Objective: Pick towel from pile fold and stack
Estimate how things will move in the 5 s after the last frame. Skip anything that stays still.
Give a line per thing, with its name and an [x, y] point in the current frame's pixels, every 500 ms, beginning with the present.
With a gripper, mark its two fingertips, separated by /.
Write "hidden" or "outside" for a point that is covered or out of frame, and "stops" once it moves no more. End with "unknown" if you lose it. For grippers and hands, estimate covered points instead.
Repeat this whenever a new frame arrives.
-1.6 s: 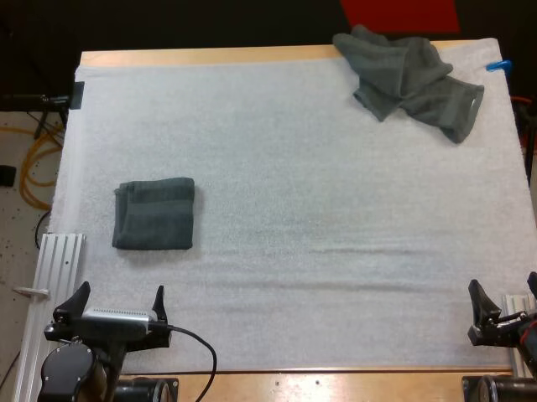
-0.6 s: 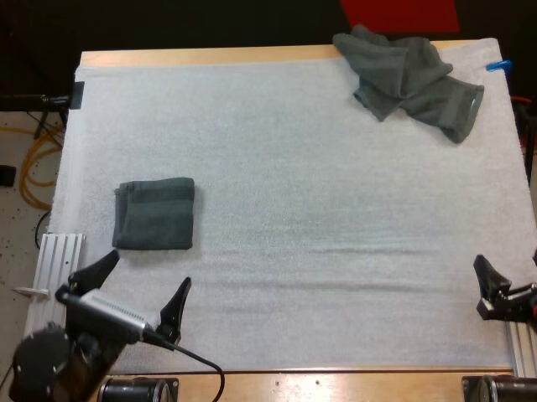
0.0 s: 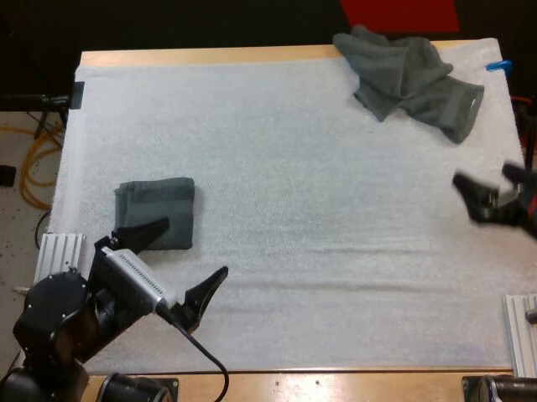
dark gray towel: [418, 90] [418, 90] [418, 90] [417, 88] [455, 76] [485, 92] [414, 165] [344, 237] [318, 266] stops
robot's left gripper: [169, 228]/[222, 268] [171, 220]/[224, 260] [171, 221]/[224, 258] [171, 221]/[224, 258] [171, 221]/[224, 258] [171, 221]/[224, 258] [172, 232]/[224, 267] [173, 236]/[224, 270] stops
robot's right gripper: [458, 178]/[510, 155] [468, 113]/[515, 115] [451, 111]/[489, 120] [452, 117]/[466, 123] [499, 35]/[501, 35] [476, 80]/[478, 80] [311, 175]/[312, 174] [345, 231]/[346, 230] [383, 259]/[418, 233] [363, 232]/[406, 202] [356, 227]/[389, 209]

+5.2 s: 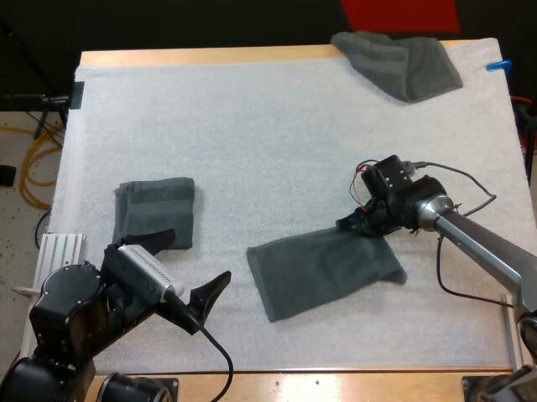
dark gray towel: [321, 269] [329, 262] [337, 276] [337, 276] [337, 275] [337, 275] [336, 275] [350, 233] [340, 252] [319, 238] [300, 220]
robot's left gripper: [175, 239]/[226, 272] [183, 238]/[232, 267] [255, 219]/[299, 246] [290, 198]/[333, 231] [287, 216]/[326, 248] [293, 228]/[320, 250] [308, 237]/[309, 238] [318, 194]/[319, 195] [289, 218]/[290, 219] [295, 229]/[296, 229] [256, 180]/[290, 191]
robot's right gripper: [364, 223]/[380, 215] [382, 210]/[382, 210] [402, 249]/[403, 248] [403, 252]/[404, 252] [404, 252]/[404, 252] [404, 252]/[404, 252] [404, 253]/[404, 252] [420, 209]/[420, 209] [410, 210]/[410, 210] [396, 236]/[397, 236] [352, 197]/[389, 177]

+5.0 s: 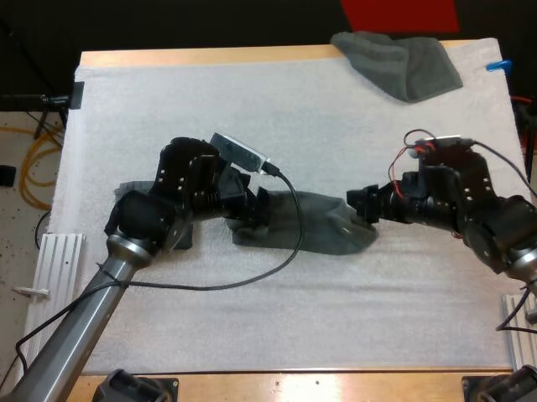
dark gray towel: [300, 220] [296, 218] [294, 216] [295, 214] [354, 192] [416, 187] [359, 236] [302, 234] [293, 243] [291, 245] [296, 249]
robot's left gripper: [256, 180]/[290, 191] [230, 213]/[279, 244] [222, 263]/[268, 290] [222, 268]/[267, 294] [237, 237]/[281, 267] [246, 251]/[286, 278] [251, 250]/[290, 278] [263, 262]/[295, 290] [200, 259]/[250, 287] [188, 260]/[242, 285] [188, 260]/[242, 285]
robot's right gripper: [352, 197]/[389, 177] [366, 219]/[402, 196] [344, 223]/[373, 199] [339, 233]/[354, 212] [393, 163]/[394, 163] [455, 125]/[456, 125] [297, 225]/[297, 225] [253, 210]/[257, 203] [276, 229]/[296, 195] [327, 246]/[351, 228] [323, 246]/[333, 241]

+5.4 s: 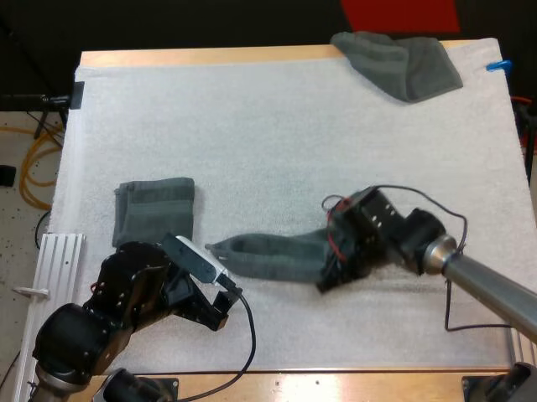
dark gray towel: [300, 252] [310, 276] [323, 282] [323, 282] [323, 282] [323, 282] [323, 282] [324, 274] [323, 253] [314, 259] [306, 289]
robot's left gripper: [189, 258]/[242, 286] [200, 254]/[251, 283] [206, 264]/[254, 290] [206, 282]/[252, 308] [227, 286]/[266, 320] [233, 286]/[270, 324] [232, 285]/[269, 323] [250, 303]/[260, 313] [269, 255]/[271, 257] [260, 274]/[261, 275] [255, 284]/[256, 285]
robot's right gripper: [328, 268]/[329, 267] [354, 306]/[354, 304] [363, 292]/[364, 290] [363, 291]/[364, 290] [363, 291]/[364, 290] [363, 291]/[364, 289] [362, 290]/[363, 289] [361, 289]/[362, 288] [374, 219]/[376, 218] [354, 249]/[356, 247] [348, 282]/[349, 280]

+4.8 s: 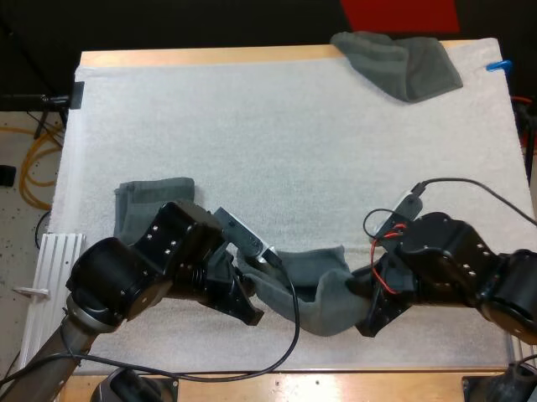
dark gray towel: [308, 287] [304, 275] [301, 217] [279, 215] [266, 214] [265, 215] [278, 206] [312, 181] [332, 191] [333, 250] [332, 263]
robot's left gripper: [255, 284]/[256, 285] [259, 274]/[261, 275] [255, 203]/[257, 203] [248, 195]/[263, 199] [216, 197]/[260, 219] [198, 241]/[243, 262] [197, 259]/[242, 277] [197, 259]/[242, 277] [197, 259]/[242, 277] [198, 254]/[243, 273] [200, 244]/[245, 265]
robot's right gripper: [349, 275]/[350, 273] [343, 257]/[344, 255] [339, 199]/[368, 176] [361, 204]/[393, 180] [355, 237]/[383, 211] [334, 268]/[356, 244] [328, 267]/[339, 255] [330, 239]/[332, 238] [441, 116]/[444, 114] [270, 273]/[272, 270] [279, 264]/[305, 230]

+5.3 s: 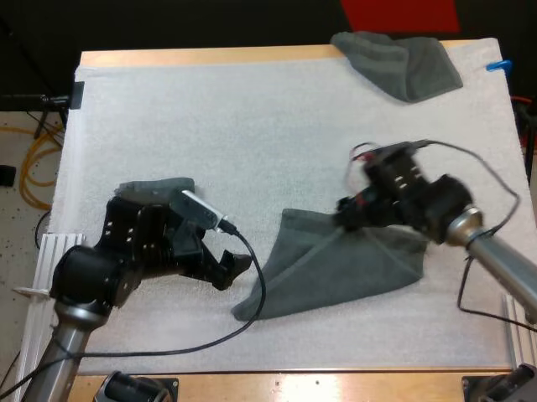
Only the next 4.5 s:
dark gray towel: [331, 263] [331, 263] [331, 263] [331, 263] [331, 263] [331, 263] [331, 263] [333, 259] [339, 237] [371, 165]
robot's left gripper: [208, 233]/[252, 252] [209, 233]/[253, 252] [211, 234]/[254, 253] [209, 233]/[253, 252] [253, 210]/[292, 228] [284, 179]/[317, 197] [287, 198]/[309, 211] [294, 209]/[311, 219] [310, 199]/[311, 200] [282, 125]/[284, 126]
robot's right gripper: [347, 212]/[381, 190] [413, 240]/[449, 229] [409, 242]/[435, 236] [420, 239]/[423, 239] [421, 235]/[423, 235] [421, 235]/[423, 235] [421, 235]/[423, 235] [421, 235]/[423, 235] [423, 221]/[426, 220] [454, 136]/[457, 134]

